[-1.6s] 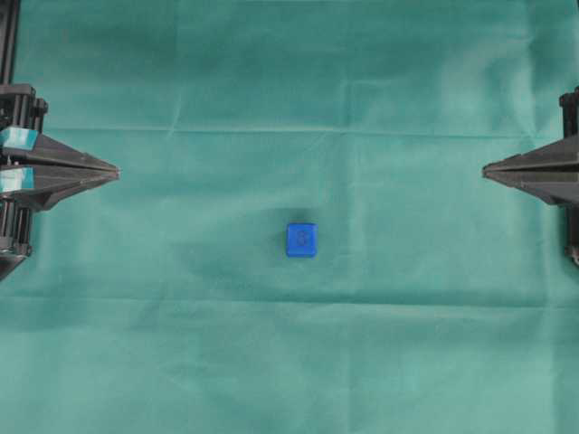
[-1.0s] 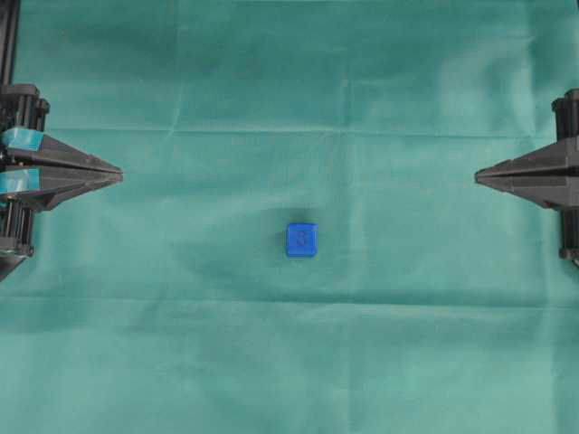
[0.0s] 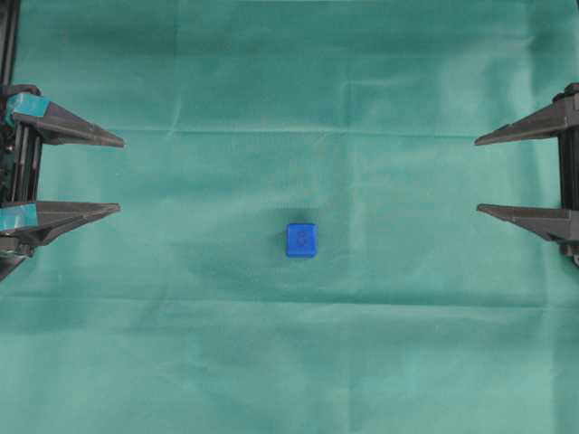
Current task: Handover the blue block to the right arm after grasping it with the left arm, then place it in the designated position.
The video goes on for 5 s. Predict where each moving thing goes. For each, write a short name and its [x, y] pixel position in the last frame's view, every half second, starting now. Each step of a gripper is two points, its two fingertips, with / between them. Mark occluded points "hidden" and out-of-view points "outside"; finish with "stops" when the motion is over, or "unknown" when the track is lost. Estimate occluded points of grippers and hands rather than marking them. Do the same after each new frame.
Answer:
robot's left gripper: [123, 131]/[113, 217] [155, 128]/[146, 216] [239, 124]/[235, 213] [293, 129]/[292, 218] [306, 149]/[307, 231] [314, 159]/[317, 238] [315, 159]/[318, 238] [315, 159]/[318, 238] [315, 160]/[318, 239] [323, 178]/[325, 253] [327, 200]/[330, 266]
robot's right gripper: [489, 219]/[479, 135] [487, 219]/[478, 136] [486, 220]/[477, 137] [485, 220]/[475, 137] [484, 220]/[474, 137] [482, 221]/[473, 138] [479, 222]/[470, 139] stops

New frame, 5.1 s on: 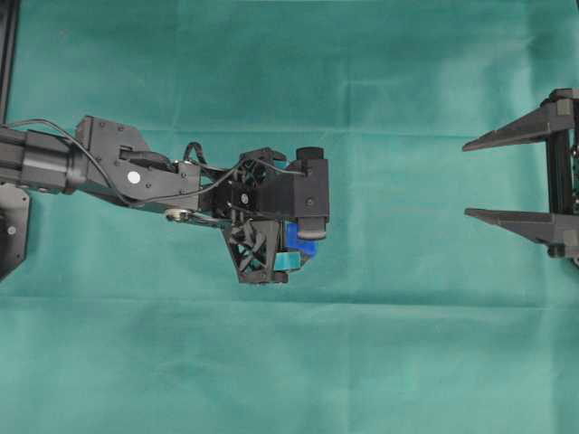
blue block: [301, 240] [301, 240] [301, 240] [301, 240] [301, 233] [302, 218] [298, 201] stops
robot's left gripper: [327, 203]/[330, 268] [326, 212]/[329, 273] [324, 225]/[326, 264] [325, 231]/[326, 259] [320, 225]/[322, 254] [322, 204]/[323, 238] [321, 183]/[321, 223] stops

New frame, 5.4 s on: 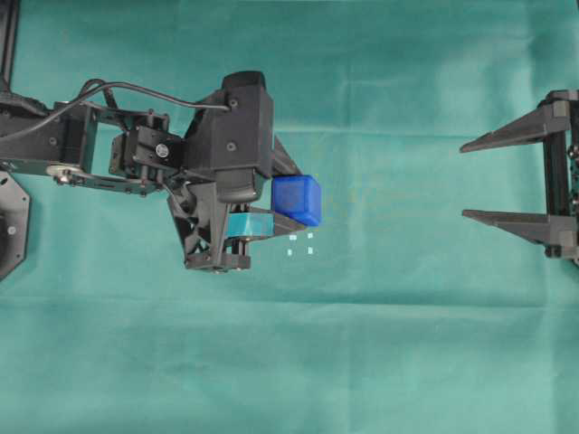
blue block: [296, 200] [288, 192] [280, 188] [272, 184] stops
robot's left gripper: [320, 184]/[320, 223] [308, 173]/[307, 214] [289, 163]/[287, 205] stops
robot's right gripper: [473, 224]/[464, 143] [473, 225]/[464, 143] [474, 225]/[465, 141] [474, 223]/[468, 134] [461, 221]/[462, 147] [462, 231]/[468, 181] [461, 230]/[468, 181] [462, 231]/[469, 181] [451, 231]/[456, 182] [381, 235]/[373, 190] [291, 230]/[265, 194]

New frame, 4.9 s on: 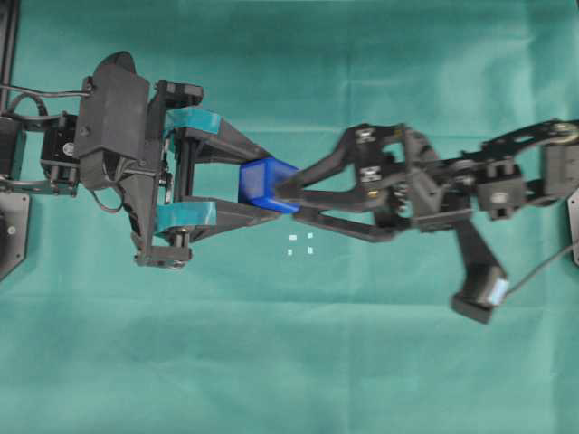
blue block: [270, 184] [269, 185] [269, 185] [269, 185] [272, 184] [289, 180] [307, 181] [319, 183] [324, 180] [328, 178] [330, 177]
robot's left gripper: [288, 166]/[286, 207] [287, 165]/[285, 207] [287, 165]/[285, 207] [286, 166]/[285, 207] [287, 147]/[283, 231] [265, 144]/[260, 233] [233, 140]/[226, 230] stops
robot's right gripper: [302, 230]/[278, 193] [267, 226]/[238, 190] [266, 209]/[246, 186] [266, 208]/[246, 185] [267, 206]/[246, 182] [275, 205]/[255, 181] [312, 197]/[295, 172] [314, 219]/[302, 166] [319, 216]/[314, 159] stops

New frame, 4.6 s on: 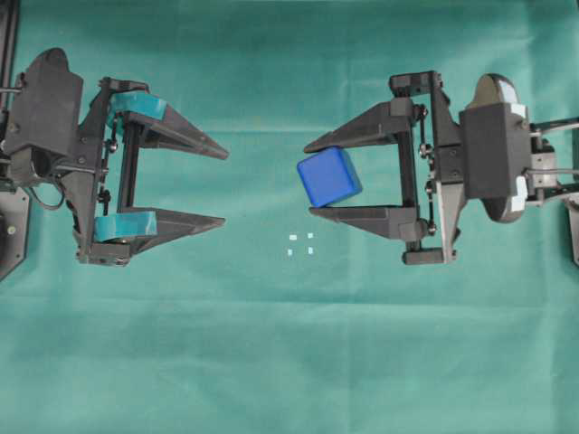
blue block: [329, 177] [330, 176] [331, 176] [341, 171] [348, 171] [342, 179] [316, 206] [299, 227] [289, 238] stops
robot's right gripper: [319, 216]/[315, 158] [319, 215]/[315, 158] [320, 214]/[316, 156] [327, 207]/[327, 153] [341, 202]/[345, 152] [331, 212]/[334, 164] [307, 236]/[310, 193] [291, 256]/[293, 217] [280, 262]/[283, 225] stops

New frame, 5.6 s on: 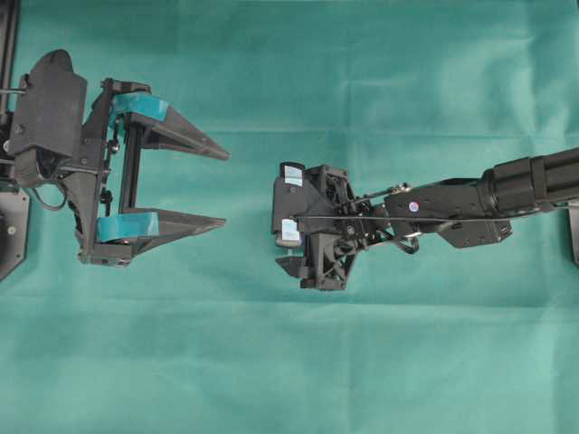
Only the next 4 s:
robot's right gripper: [276, 272]/[282, 217] [275, 259]/[283, 200] [294, 224]/[306, 157] [302, 216]/[314, 147] [345, 203]/[355, 129] [382, 197]/[389, 120] stops

